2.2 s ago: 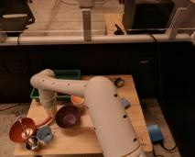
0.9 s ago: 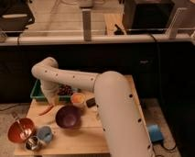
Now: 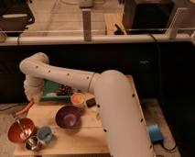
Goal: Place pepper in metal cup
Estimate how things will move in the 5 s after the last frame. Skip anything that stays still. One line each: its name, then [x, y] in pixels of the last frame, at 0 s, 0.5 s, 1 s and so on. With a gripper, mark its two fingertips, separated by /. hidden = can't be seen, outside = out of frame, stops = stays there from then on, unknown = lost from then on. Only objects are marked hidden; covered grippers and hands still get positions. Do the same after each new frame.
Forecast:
red chili pepper: [26, 109] [13, 117] [11, 127] [8, 136] [10, 143] [14, 148] [18, 151] [23, 150] [28, 150] [33, 149] [30, 147]
robot's right gripper: [36, 105]/[28, 102] [23, 112]/[14, 109] [19, 123]/[9, 120] [17, 132]/[7, 129] [21, 140]/[11, 138] [23, 145]/[13, 142] [25, 149]/[16, 148] [32, 153]/[23, 151] [38, 150]/[29, 148] [41, 145]/[33, 143] [40, 141]/[32, 138]

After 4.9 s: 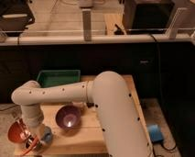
red chili pepper: [31, 147] [29, 146] [30, 147] [29, 144] [28, 141] stops
robot's right gripper: [40, 141]/[32, 139] [41, 140]/[28, 137] [43, 141]/[23, 135] [43, 140]/[22, 134] [43, 138]/[22, 132] stops

